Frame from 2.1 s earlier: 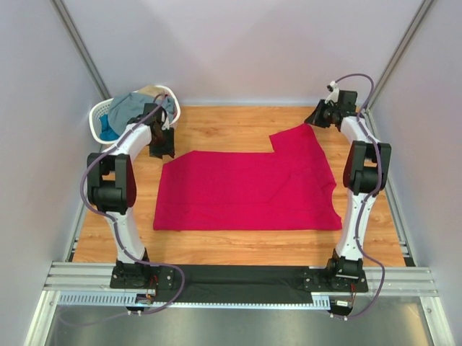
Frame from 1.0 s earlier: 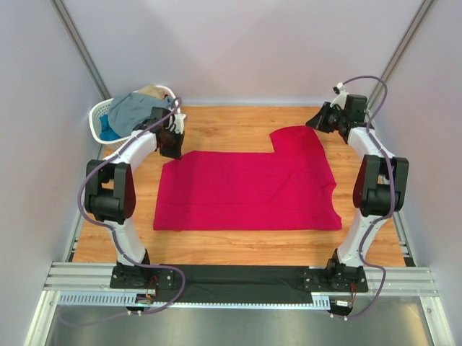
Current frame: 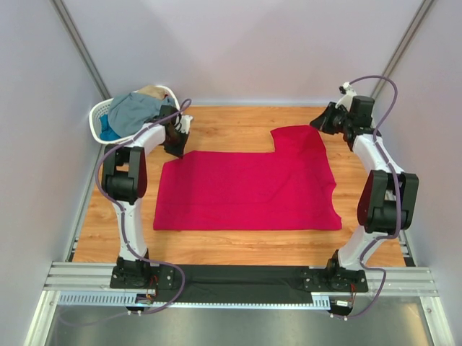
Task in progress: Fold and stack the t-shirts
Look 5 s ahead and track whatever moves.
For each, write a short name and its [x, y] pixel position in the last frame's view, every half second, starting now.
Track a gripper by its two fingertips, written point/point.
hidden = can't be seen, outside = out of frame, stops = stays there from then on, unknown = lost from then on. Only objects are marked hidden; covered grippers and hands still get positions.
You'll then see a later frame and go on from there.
crimson t-shirt: [250, 185] [251, 187] [252, 189] [252, 190] [252, 190] [252, 190] [252, 191] [248, 198] [245, 198] stops
robot's left gripper: [183, 157]/[183, 157] [197, 173]/[198, 173] [188, 170]/[195, 171] [186, 175]/[192, 176] [187, 177]/[192, 177] [188, 178]/[192, 178] [179, 171]/[179, 171] [159, 168]/[159, 168] [155, 165]/[155, 165] [164, 145]/[164, 145] [156, 164]/[156, 164]
robot's right gripper: [312, 123]/[312, 123] [315, 133]/[315, 133] [316, 140]/[316, 140] [316, 140]/[316, 140] [316, 141]/[316, 141] [316, 142]/[316, 142] [321, 144]/[321, 144] [340, 157]/[340, 157] [342, 171]/[342, 171] [339, 165]/[339, 165] [337, 177]/[337, 177]

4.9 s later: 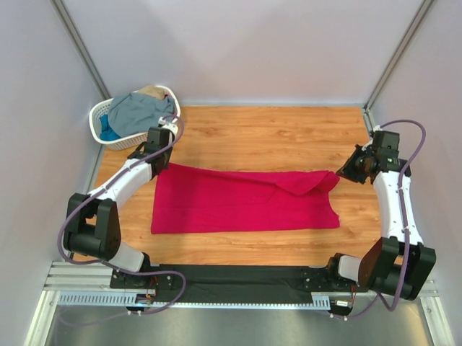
robot's left gripper: [157, 161]/[157, 161] [155, 178]/[155, 178] [155, 192]/[155, 192] [149, 190]/[149, 190] [150, 185]/[156, 186] [157, 184]/[161, 184] [159, 178]/[159, 178] [157, 175]/[157, 175] [159, 173]/[162, 173] [163, 169]/[166, 168] [151, 172]/[154, 172]
robot's right gripper: [338, 173]/[338, 173] [334, 192]/[334, 192] [336, 201]/[336, 201] [339, 202]/[339, 202] [337, 196]/[344, 202] [326, 183]/[332, 188] [323, 186]/[323, 187] [330, 183]/[330, 183] [324, 176]/[327, 178] [315, 192]/[319, 195] [316, 197]/[320, 200]

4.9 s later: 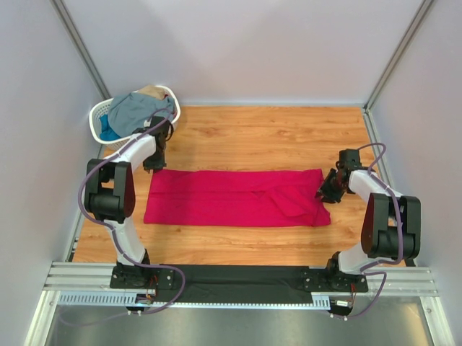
robot's left gripper: [150, 172]/[153, 172] [162, 174]/[165, 174] [160, 174]/[162, 174] [158, 173]/[161, 173] [162, 159]/[168, 158] [174, 177]/[181, 176] [175, 177]/[182, 177] [174, 177]/[181, 176] [174, 177]/[182, 177] [177, 180]/[186, 179] [190, 187]/[198, 187]
robot's right gripper: [316, 197]/[320, 200] [319, 199]/[319, 199] [326, 200]/[326, 200] [328, 205]/[328, 205] [308, 189]/[312, 190] [282, 209]/[285, 209] [281, 212]/[283, 212] [281, 211]/[281, 211] [278, 213]/[278, 213] [274, 212]/[274, 212] [297, 217]/[306, 222]

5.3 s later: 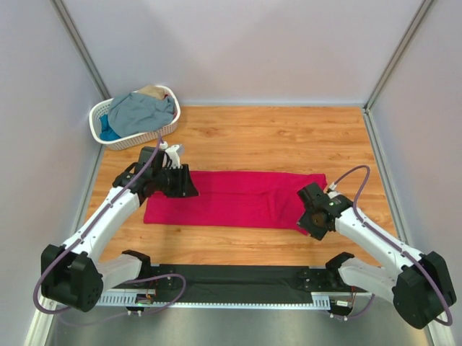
crimson t-shirt: [238, 200] [238, 200] [238, 200] [238, 200] [238, 200] [238, 200] [238, 199] [239, 197] [245, 190] [252, 183] [252, 180]
robot's left gripper: [190, 193]/[198, 193] [189, 193]/[197, 193] [187, 194]/[195, 194] [188, 194]/[196, 194] [188, 195]/[196, 195] [188, 194]/[196, 194] [188, 181]/[197, 180] [175, 190]/[184, 186] [168, 177]/[175, 174] [167, 178]/[175, 176] [173, 179]/[173, 179]
robot's right gripper: [302, 228]/[311, 234] [301, 230]/[308, 235] [309, 228]/[309, 228] [310, 212]/[310, 212] [315, 204]/[315, 204] [315, 196]/[316, 197] [299, 188]/[301, 189] [293, 199]/[294, 200] [301, 185]/[302, 186] [306, 149]/[311, 151] [301, 153]/[310, 157]

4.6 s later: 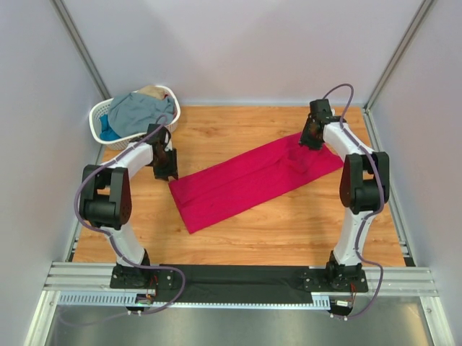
crimson t-shirt: [253, 181] [252, 180] [243, 186] [245, 187] [258, 179] [258, 179] [258, 179] [258, 179] [266, 183] [274, 188] [274, 189]
robot's left gripper: [169, 180]/[178, 178] [173, 180]/[173, 180] [166, 200]/[166, 200] [162, 210]/[169, 207] [174, 196]/[183, 194] [186, 207]/[193, 206] [181, 206]/[190, 206] [178, 199]/[187, 199] [190, 212]/[198, 212] [203, 236]/[211, 236] [209, 245]/[216, 245]
robot's right gripper: [303, 146]/[310, 148] [300, 159]/[310, 164] [315, 159]/[322, 168] [326, 152]/[328, 154] [325, 129]/[331, 135] [286, 185]/[296, 192] [245, 236]/[256, 240] [238, 247]/[242, 249] [264, 259]/[264, 259] [284, 265]/[284, 265] [284, 265]/[284, 265]

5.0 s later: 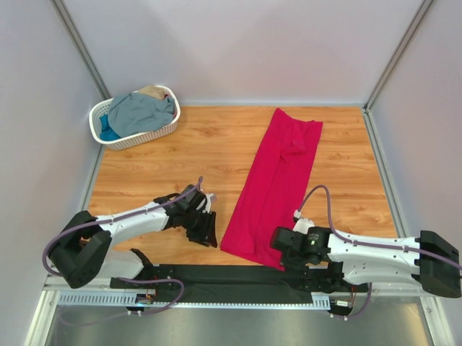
crimson t-shirt: [274, 189] [274, 189] [274, 189] [277, 185] [280, 173] [281, 165] [282, 162] stops
robot's left gripper: [210, 245]/[217, 245] [216, 245]/[222, 246] [221, 246]/[221, 246] [233, 231]/[233, 231] [243, 190]/[243, 190] [254, 160]/[254, 160] [258, 153]/[258, 153] [255, 148]/[256, 147] [239, 157]/[245, 156] [237, 183]/[243, 183] [231, 183]/[239, 183]
robot's right gripper: [284, 265]/[284, 265] [283, 265]/[283, 265] [284, 265]/[284, 265] [285, 254]/[285, 254] [296, 216]/[296, 216] [302, 185]/[302, 185] [309, 178]/[309, 178] [309, 167]/[309, 167] [315, 158]/[325, 163] [305, 174]/[309, 175] [304, 174]/[307, 175]

